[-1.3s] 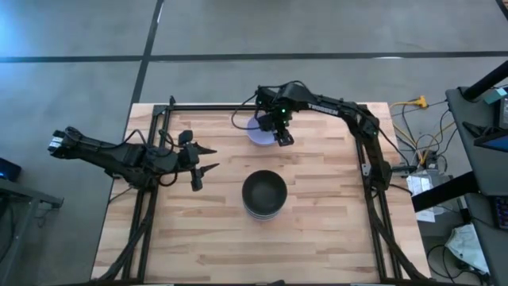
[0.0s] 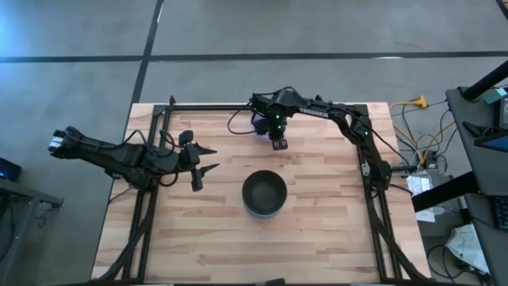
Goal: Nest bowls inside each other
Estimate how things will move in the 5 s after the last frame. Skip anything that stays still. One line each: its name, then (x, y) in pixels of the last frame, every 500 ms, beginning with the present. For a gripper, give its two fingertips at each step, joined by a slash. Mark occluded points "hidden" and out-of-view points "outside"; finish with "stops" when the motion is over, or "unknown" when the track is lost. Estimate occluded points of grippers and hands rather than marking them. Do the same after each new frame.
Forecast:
lavender bowl: (266, 126) (277, 128) (288, 131) (298, 134) (283, 153) (267, 172) (266, 178) (264, 184) (264, 189) stops
robot's right gripper: (271, 141)/(271, 141) (274, 121)/(274, 121) (295, 120)/(295, 120) (305, 153)/(305, 153) (296, 173)/(296, 173) (290, 185)/(290, 185) (282, 190)/(282, 190) (284, 196)/(284, 196) (282, 201)/(282, 201) (279, 206)/(279, 205) (282, 206)/(282, 206)

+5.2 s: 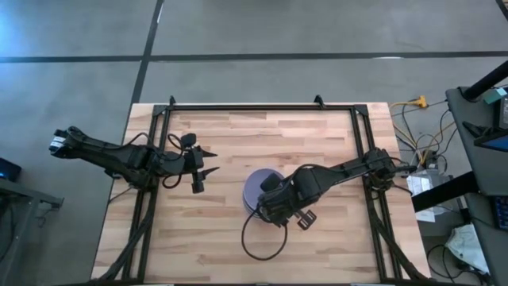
robot's left gripper: (217, 155)/(219, 166) (217, 155)/(219, 166) (218, 155)/(220, 166) (222, 151)/(225, 162) (215, 127)/(216, 137) (164, 107)/(164, 108) (141, 113)/(141, 113) (161, 127)/(161, 127) (188, 151)/(188, 151) (197, 165)/(197, 165) (200, 168)/(200, 168)
robot's right gripper: (282, 207)/(281, 206) (282, 210)/(280, 207) (285, 206)/(279, 199) (276, 194)/(274, 187) (264, 157)/(263, 154) (358, 99)/(358, 99) (401, 96)/(401, 96) (379, 112)/(379, 112) (356, 133)/(356, 133) (336, 147)/(336, 147) (322, 161)/(322, 161)

